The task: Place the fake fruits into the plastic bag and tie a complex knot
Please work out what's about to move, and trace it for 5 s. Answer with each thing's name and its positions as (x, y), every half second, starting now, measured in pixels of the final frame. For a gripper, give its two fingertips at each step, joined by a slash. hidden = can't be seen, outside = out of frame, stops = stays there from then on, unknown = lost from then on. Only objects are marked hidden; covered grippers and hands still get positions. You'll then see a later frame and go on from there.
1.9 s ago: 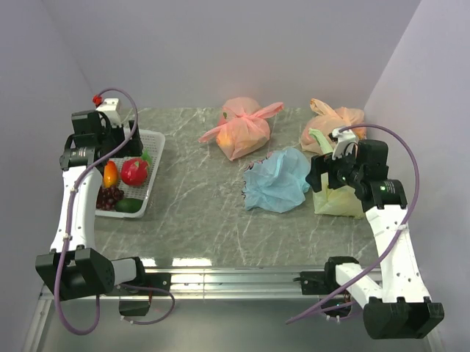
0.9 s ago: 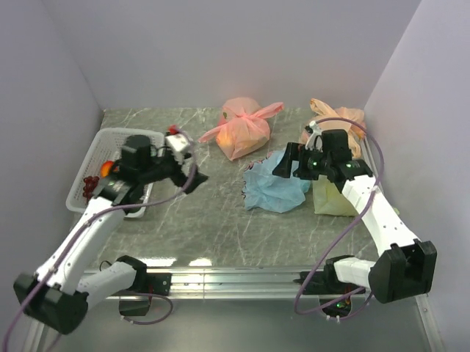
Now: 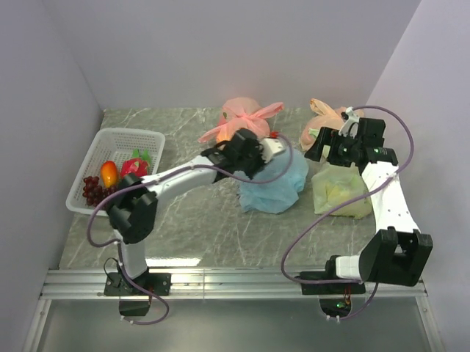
light blue printed plastic bag: (273, 182) (248, 196) (245, 195) (246, 166) (243, 183) (238, 211) (239, 213) (239, 212) (238, 201) (237, 189) (239, 180)
robot's left gripper: (262, 166)/(263, 169) (238, 179)/(238, 179) (233, 177)/(233, 177) (214, 149)/(214, 149) (199, 172)/(204, 185) (219, 117)/(232, 136) (230, 178)/(238, 193) (247, 182)/(254, 197) (220, 139)/(220, 139) (205, 133)/(205, 133) (208, 131)/(208, 131)
robot's right gripper: (306, 155)/(326, 159) (284, 153)/(300, 160) (274, 170)/(275, 171) (290, 141)/(290, 141) (276, 172)/(276, 172) (276, 216)/(276, 216) (280, 218)/(280, 218) (279, 219)/(279, 219) (285, 220)/(285, 220) (296, 211)/(291, 197) (285, 163)/(297, 147)

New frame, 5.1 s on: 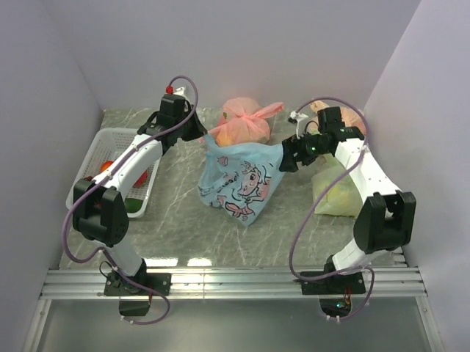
light blue printed plastic bag: (240, 178) (252, 169) (248, 169) (248, 168) (247, 166) (247, 164) (246, 164) (243, 171) (239, 180) (235, 180) (234, 186)
robot's left gripper: (206, 131)/(206, 131) (201, 137)/(201, 137) (199, 136)/(200, 136) (201, 140)/(205, 138) (176, 147)/(192, 146) (191, 162)/(206, 167) (206, 157)/(214, 159) (175, 169)/(175, 169) (181, 189)/(192, 200) (187, 157)/(192, 185) (209, 174)/(206, 198)
robot's right gripper: (280, 169)/(294, 160) (286, 131)/(289, 132) (294, 149)/(308, 152) (270, 171)/(282, 173) (274, 168)/(274, 168) (275, 165)/(275, 165) (275, 167)/(275, 167) (293, 166)/(293, 166) (280, 168)/(280, 168) (276, 171)/(276, 171) (272, 175)/(272, 175)

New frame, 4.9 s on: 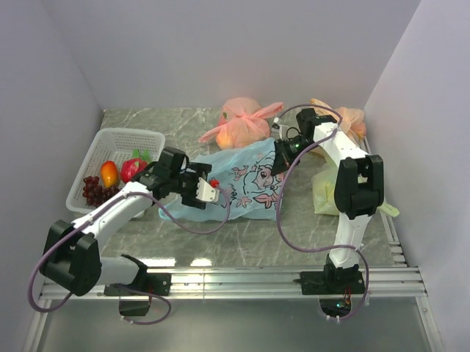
light blue printed plastic bag: (234, 185) (235, 186) (234, 170) (235, 166) (235, 166) (232, 162) (237, 173) (242, 176) (243, 178) (244, 181) (241, 171)
robot's left gripper: (209, 173)/(205, 197) (201, 181)/(201, 182) (192, 153)/(192, 153) (195, 153)/(195, 153) (201, 148)/(201, 148) (204, 148)/(204, 148) (199, 161)/(199, 161) (195, 171)/(194, 172) (181, 115)/(188, 141) (224, 160)/(223, 180) (214, 186)/(214, 186)
robot's right gripper: (272, 175)/(272, 175) (275, 179)/(275, 179) (275, 155)/(280, 150) (272, 143)/(290, 134) (219, 169)/(237, 157) (219, 169)/(226, 166) (236, 176)/(236, 176) (243, 187)/(243, 187) (244, 181)/(244, 181) (240, 170)/(240, 170) (238, 152)/(238, 152)

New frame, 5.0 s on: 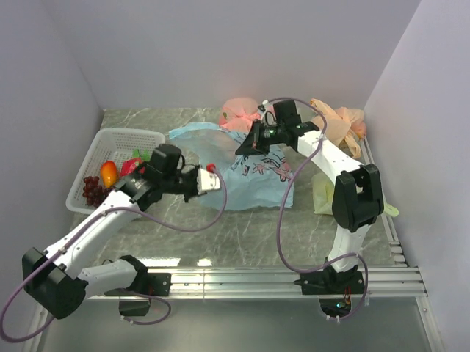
light blue printed plastic bag: (241, 170) (253, 167) (251, 172) (251, 174) (251, 174) (251, 174) (250, 173) (243, 169) (242, 173) (240, 174) (238, 175)
red dragon fruit with green leaves: (136, 169) (136, 169) (136, 169) (136, 169) (136, 169) (136, 169) (134, 167) (152, 148) (209, 152) (219, 164) (232, 173)
robot's left gripper: (214, 190)/(214, 190) (216, 195)/(219, 219) (135, 136)/(163, 142) (117, 166)/(140, 159) (125, 154)/(147, 151) (131, 166)/(149, 166) (142, 156)/(145, 155) (156, 119)/(159, 119) (222, 125)/(225, 127) (227, 160)/(229, 160) (231, 155)/(246, 154)
robot's right gripper: (238, 152)/(238, 152) (252, 145)/(252, 145) (251, 154)/(251, 154) (250, 159)/(250, 159) (250, 159)/(250, 159) (250, 159)/(250, 159) (249, 158)/(249, 158) (245, 148)/(245, 148) (243, 153)/(243, 153) (240, 149)/(240, 149) (240, 159)/(240, 159)

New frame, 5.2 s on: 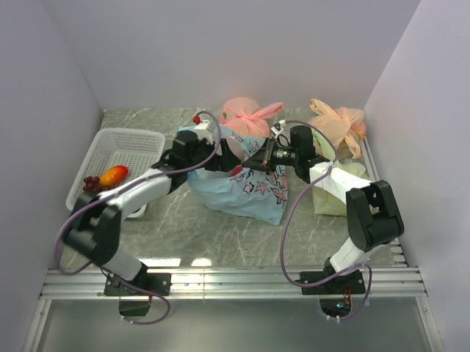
orange mango: (114, 176) (114, 176) (114, 176) hidden hidden (114, 176) (119, 155) (178, 168) (215, 183) (224, 192) (227, 193)
robot's left gripper: (223, 158)/(241, 161) (217, 197)/(221, 203) (213, 213)/(217, 227) (137, 138)/(163, 150) (104, 166)/(126, 173) (107, 173)/(123, 182) (121, 159)/(132, 164) (189, 156)/(198, 166) (216, 172)/(225, 179) (217, 188)/(227, 203) (131, 139)/(154, 151)
robot's right gripper: (242, 165)/(242, 165) (239, 173)/(239, 173) (231, 170)/(231, 170) (230, 184)/(230, 184) (231, 184)/(231, 184) (234, 180)/(234, 180) (235, 175)/(235, 175) (233, 167)/(233, 167) (235, 172)/(235, 172) (240, 180)/(240, 180) (237, 186)/(237, 186)

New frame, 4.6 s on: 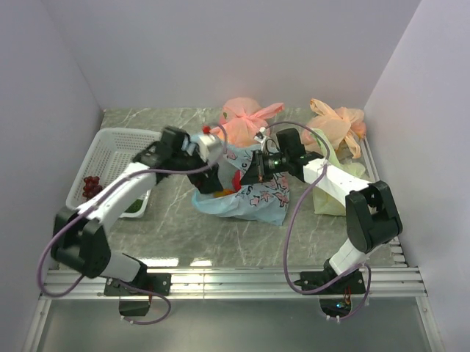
bunch of dark red grapes: (102, 194) (102, 194) (102, 194) (105, 191) (116, 181) (120, 173) (117, 174) (132, 159) (166, 161) (201, 167) (218, 159)
robot's left gripper: (212, 173)/(223, 189) (116, 154)/(139, 162) (90, 194)/(115, 190) (98, 199)/(120, 190) (124, 173)/(124, 173) (110, 171)/(133, 165) (108, 176)/(130, 176) (134, 169)/(135, 169) (174, 155)/(175, 156) (205, 172)/(206, 173) (220, 156)/(221, 157)
robot's right gripper: (240, 183)/(240, 183) (237, 186)/(237, 186) (237, 185)/(237, 185) (238, 183)/(238, 183) (240, 180)/(240, 180) (240, 180)/(240, 180) (240, 181)/(240, 181) (240, 181)/(240, 181) (239, 178)/(239, 178) (240, 170)/(240, 170) (242, 176)/(242, 176)

